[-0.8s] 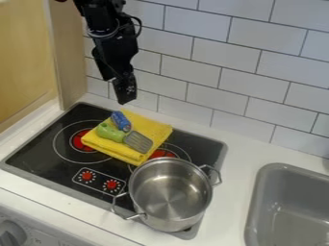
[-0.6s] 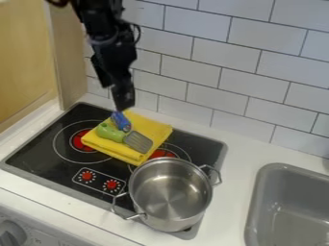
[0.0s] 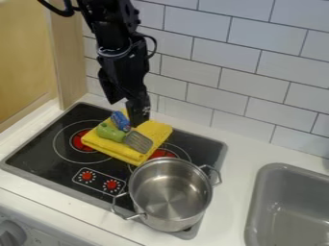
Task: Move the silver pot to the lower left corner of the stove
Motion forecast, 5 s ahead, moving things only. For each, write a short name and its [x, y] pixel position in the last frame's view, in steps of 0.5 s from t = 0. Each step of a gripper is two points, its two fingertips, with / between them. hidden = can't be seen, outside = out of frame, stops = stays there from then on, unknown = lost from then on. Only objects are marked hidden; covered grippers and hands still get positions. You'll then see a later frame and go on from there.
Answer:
silver pot: [170, 194] [170, 194] [170, 194] [174, 198] [177, 205] [174, 204] [159, 181] [111, 151] [60, 145] [49, 152] [46, 153]
black robot gripper: [137, 125]/[113, 102] [161, 146]/[133, 123] [162, 172]/[134, 147] [156, 190]/[139, 174] [151, 198]/[145, 192] [149, 193]/[144, 187] [137, 169]/[132, 164] [90, 144]/[84, 138] [41, 140]/[35, 134] [27, 150]/[21, 144] [27, 153]/[13, 143]

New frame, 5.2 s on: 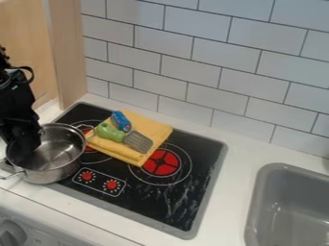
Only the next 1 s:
black robot gripper: [28, 154]/[10, 142] [32, 139]/[3, 127] [36, 110]/[4, 97]

